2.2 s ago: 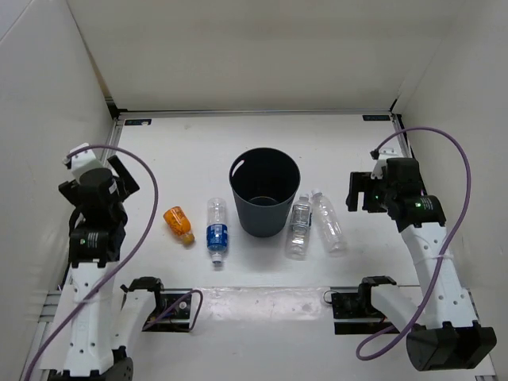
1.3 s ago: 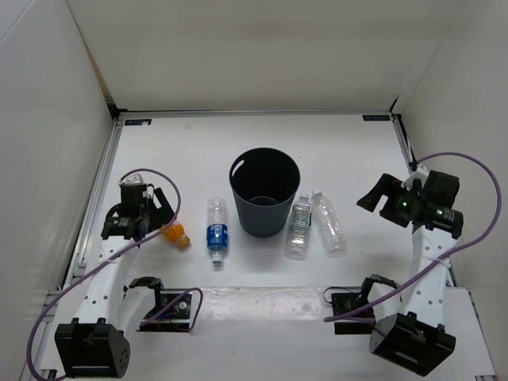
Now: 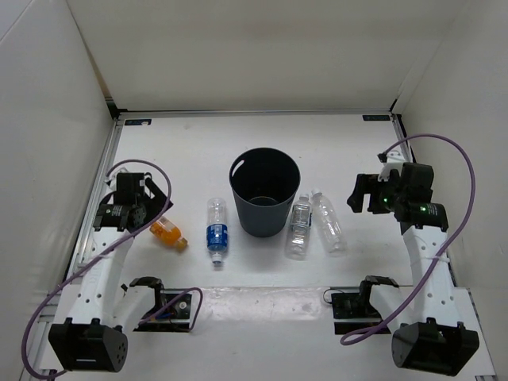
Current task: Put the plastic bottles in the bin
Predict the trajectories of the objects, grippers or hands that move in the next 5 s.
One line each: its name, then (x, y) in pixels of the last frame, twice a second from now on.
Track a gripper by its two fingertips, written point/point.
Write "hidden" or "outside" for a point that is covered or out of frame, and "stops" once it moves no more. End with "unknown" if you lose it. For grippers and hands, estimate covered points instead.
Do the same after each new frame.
small orange bottle: (167, 233) (167, 222) (167, 209) (181, 184) (220, 137) (253, 168) (263, 194) (259, 198) stops
robot's left gripper: (145, 224)/(167, 206) (157, 238)/(177, 220) (164, 232)/(178, 219) (147, 171)/(162, 156) (206, 120)/(227, 118) (253, 145)/(275, 150) (243, 135)/(272, 141) (180, 148)/(208, 141) (172, 176)/(199, 167) (170, 182)/(197, 172) (167, 189)/(194, 179)
robot's right gripper: (349, 200)/(374, 199) (350, 200)/(375, 200) (351, 202)/(376, 203) (351, 201)/(375, 202) (348, 206)/(370, 210) (348, 205)/(370, 211) (349, 198)/(374, 196) (349, 220)/(370, 206) (342, 237)/(359, 224) (329, 225)/(345, 216) (322, 223)/(337, 217)

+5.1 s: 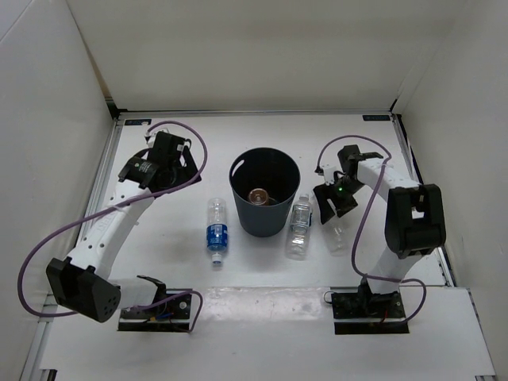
clear unlabelled bottle: (330, 221) (338, 210) (345, 199) (351, 187) (358, 153) (318, 144) (279, 160) (267, 165) (270, 180) (263, 185) (262, 185)
robot's left gripper: (166, 189)/(193, 179) (165, 192)/(193, 182) (165, 192)/(193, 182) (166, 193)/(193, 183) (170, 194)/(196, 184) (170, 200)/(197, 190) (171, 208)/(196, 197) (172, 209)/(198, 198) (175, 206)/(200, 196) (186, 215)/(211, 205) (196, 222)/(221, 215)
robot's right gripper: (323, 222)/(337, 217) (324, 221)/(339, 217) (327, 225)/(340, 221) (344, 190)/(358, 189) (352, 151)/(368, 147) (308, 139)/(318, 129) (277, 169)/(284, 154) (271, 165)/(283, 141) (331, 121)/(355, 100) (332, 155)/(354, 146) (339, 159)/(361, 155)

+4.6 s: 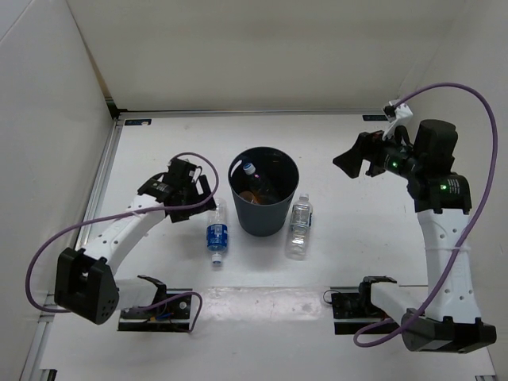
bottle with blue label: (217, 230) (217, 230) (217, 234) (210, 200) (201, 138) (248, 130) (267, 162) (272, 172) stops
clear unlabelled bottle: (260, 186) (263, 184) (269, 182) (271, 181) stops
robot's left gripper: (189, 217)/(214, 209) (199, 222)/(223, 216) (206, 225)/(225, 221) (187, 206)/(206, 201) (170, 112)/(194, 106) (238, 93)/(263, 97) (246, 120)/(278, 128) (188, 123)/(221, 120) (175, 165)/(206, 159) (163, 179)/(193, 167) (157, 195)/(185, 178)
robot's right gripper: (335, 158)/(357, 152) (340, 159)/(362, 156) (345, 161)/(367, 160) (347, 168)/(369, 168) (346, 177)/(367, 181) (347, 179)/(369, 183) (345, 186)/(366, 191) (340, 199)/(359, 207) (330, 197)/(346, 210) (308, 204)/(326, 215) (301, 217)/(320, 227)

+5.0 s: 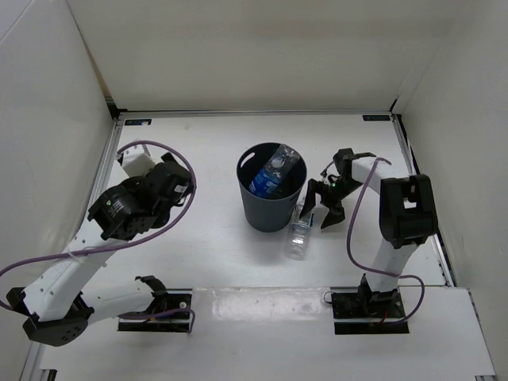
bottle with blue label: (272, 173) (270, 173) (268, 174) (268, 174) (268, 174) (264, 171) (260, 168) (257, 164) (262, 166) (266, 167) (266, 167)
clear labelled bottle with white cap: (301, 228) (305, 226) (312, 223) (358, 173) (316, 149) (295, 161) (281, 173) (278, 180) (280, 182) stops
robot's left gripper: (157, 195)/(185, 178) (157, 196)/(182, 175) (157, 197)/(182, 177) (153, 204)/(182, 190) (160, 208)/(188, 198) (170, 201)/(197, 192) (164, 206)/(192, 195) (164, 206)/(191, 196) (159, 204)/(186, 193) (166, 196)/(193, 189) (150, 199)/(178, 193)
robot's right gripper: (301, 217)/(320, 227) (291, 222)/(311, 230) (302, 215)/(318, 222) (352, 163)/(363, 177) (305, 145)/(317, 140) (278, 166)/(292, 155) (271, 166)/(286, 154) (326, 97)/(351, 91) (350, 144)/(373, 145) (344, 180)/(368, 178) (346, 190)/(369, 187)

